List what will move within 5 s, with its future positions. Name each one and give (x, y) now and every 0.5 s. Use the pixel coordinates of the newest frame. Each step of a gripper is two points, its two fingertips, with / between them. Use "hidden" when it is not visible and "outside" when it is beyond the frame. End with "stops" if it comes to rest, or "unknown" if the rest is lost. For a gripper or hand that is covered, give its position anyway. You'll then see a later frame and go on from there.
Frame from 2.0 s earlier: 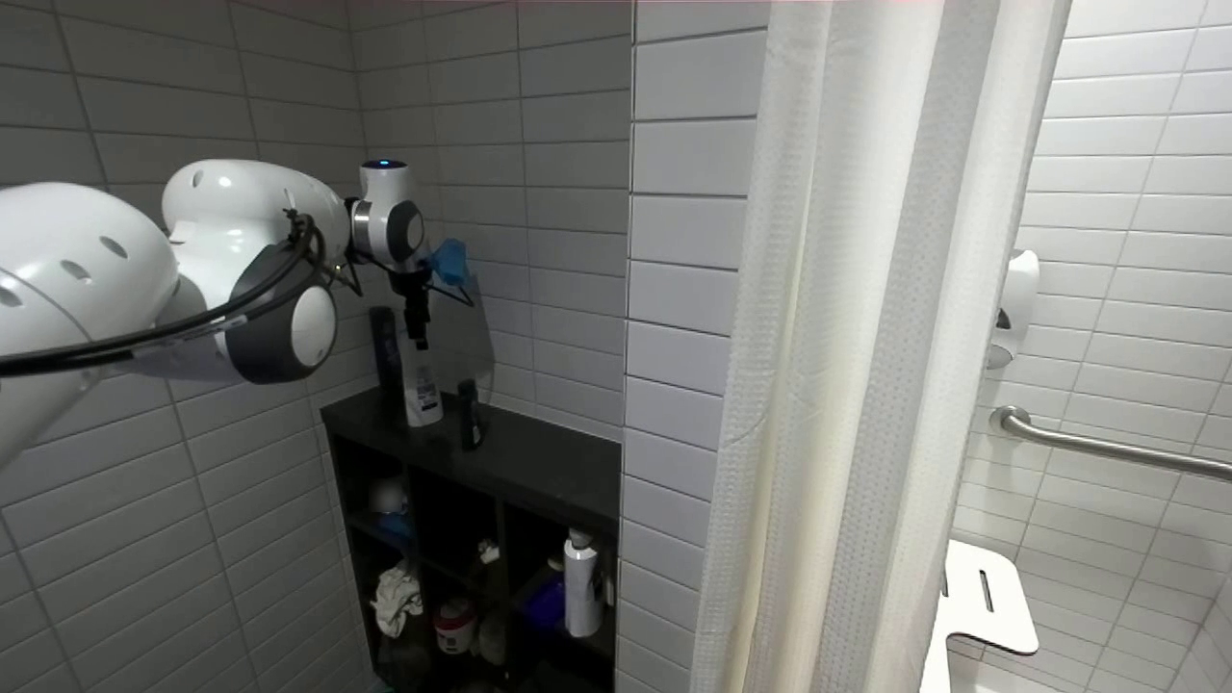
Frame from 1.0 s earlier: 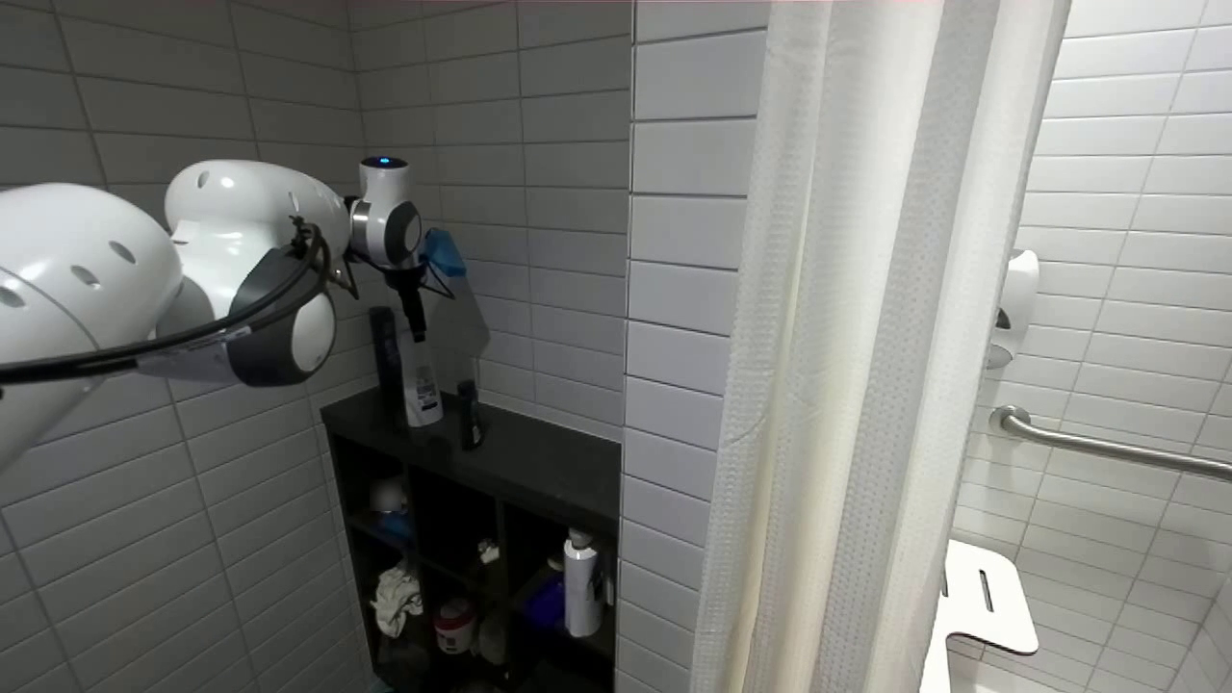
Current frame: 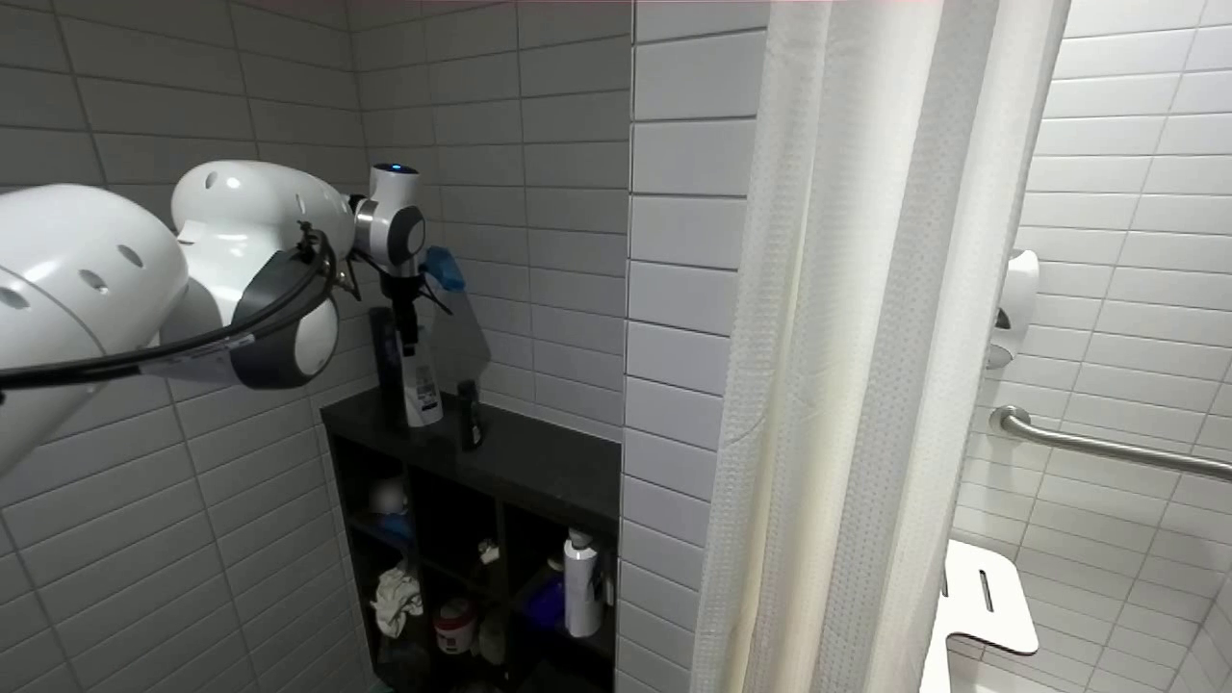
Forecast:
white shampoo bottle: (420, 381) (422, 379) (422, 379) (423, 378) (427, 374) (432, 359) (435, 339) (432, 332) (423, 333) stops
gripper: (402, 331)/(409, 355) (415, 336)/(422, 358) (418, 346)/(422, 359) (418, 349)/(422, 359) (425, 345)/(428, 355) (433, 333)/(436, 343) (429, 307)/(433, 317) (423, 302)/(426, 312) (413, 302)/(417, 312) (405, 304)/(409, 314) (402, 303)/(409, 312)

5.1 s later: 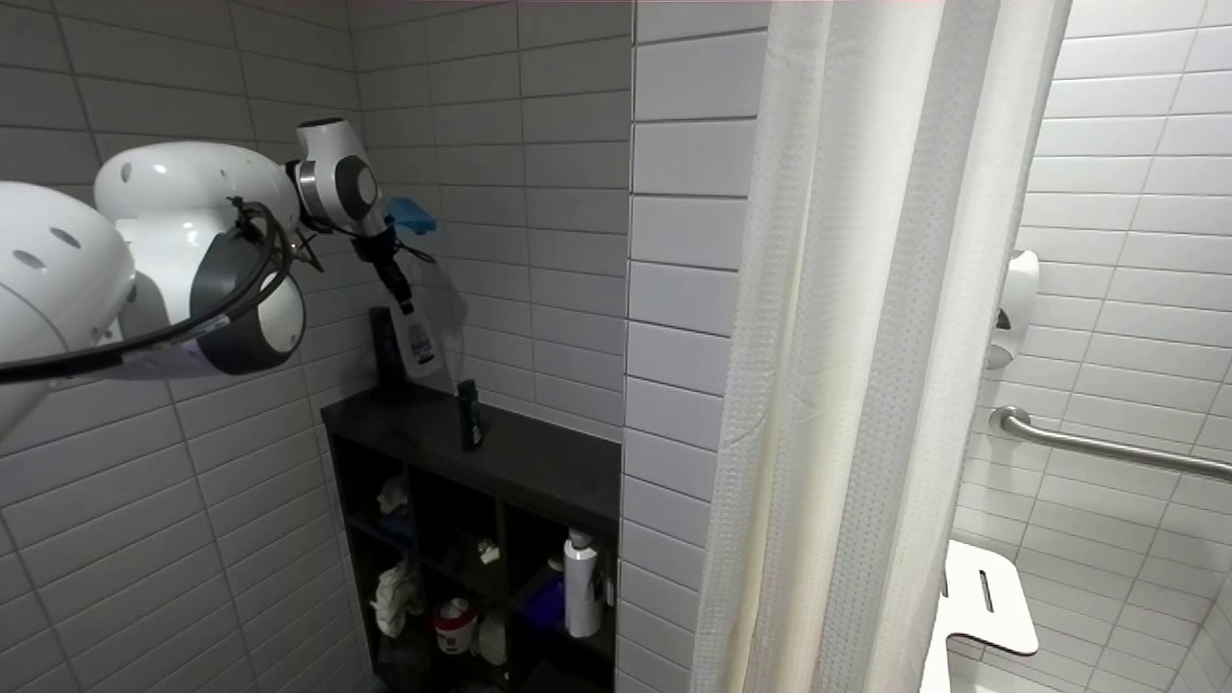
white shampoo bottle: (416, 333) (421, 330) (441, 320) (445, 318) (450, 316) (445, 328) (442, 344) (440, 352) (436, 350) (442, 346) (446, 329)
gripper: (401, 303)/(409, 312) (409, 298)/(417, 306) (427, 289)/(432, 298) (433, 288)/(435, 298) (441, 285)/(439, 297) (446, 295)/(442, 307) (444, 315)/(437, 326) (447, 322)/(436, 333) (441, 319)/(428, 329) (443, 314)/(428, 325) (444, 301)/(429, 312)

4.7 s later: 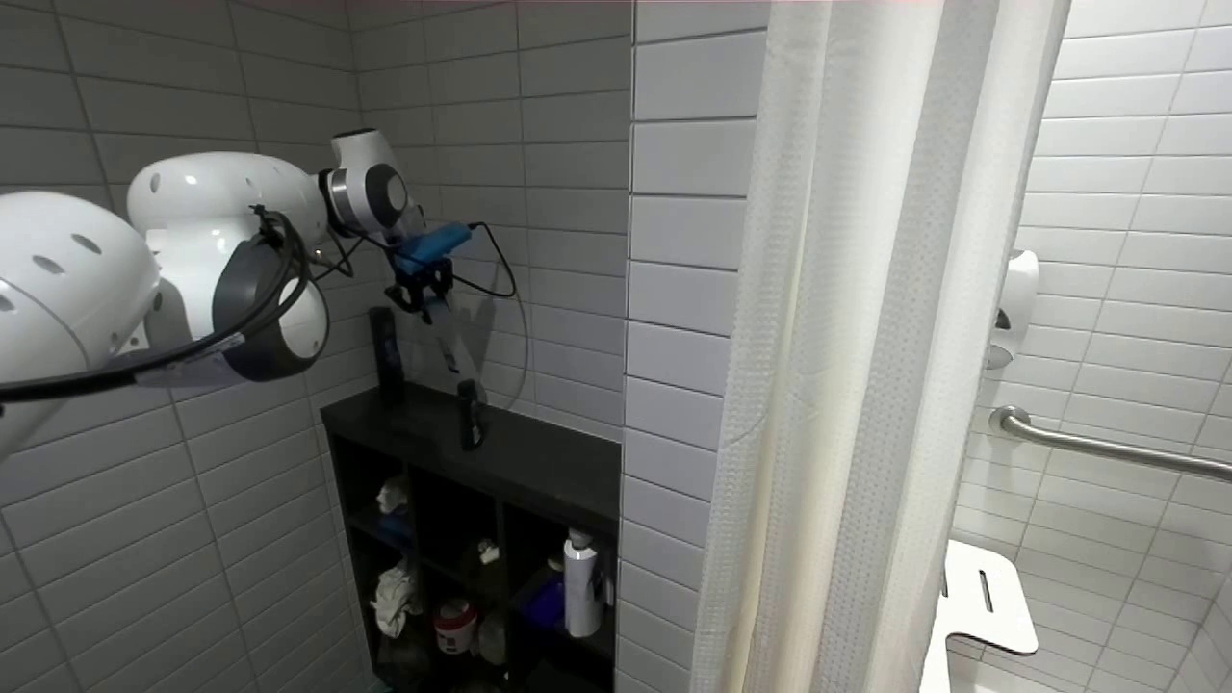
white shampoo bottle: (445, 345) (446, 321) (429, 318) (422, 330) (419, 347) (416, 365) (418, 378) (418, 382) (421, 379) (427, 370) (424, 360)
gripper: (445, 312)/(429, 322) (441, 293)/(426, 305) (421, 282)/(406, 294) (409, 301)/(394, 311) (411, 319)/(395, 327) (418, 333)/(401, 340) (422, 346)/(405, 352) (424, 350)/(404, 355) (427, 350)/(406, 354) (428, 338)/(412, 346) (424, 328)/(415, 338)

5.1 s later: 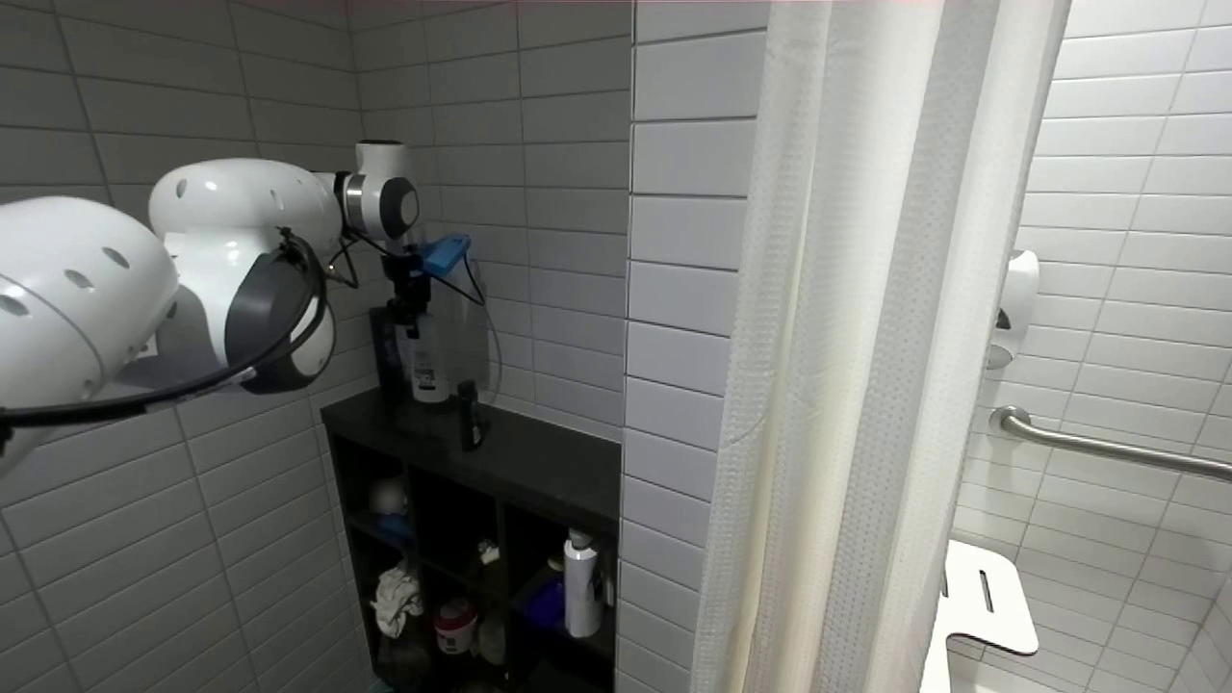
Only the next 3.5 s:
white shampoo bottle: (424, 358) (421, 371) (418, 383) stops
gripper: (422, 327)/(414, 337) (415, 338)/(410, 349) (419, 348)/(414, 357) (423, 344)/(416, 357) (427, 324)/(418, 343) (429, 310)/(418, 329) (434, 296)/(421, 317) (436, 294)/(422, 315)

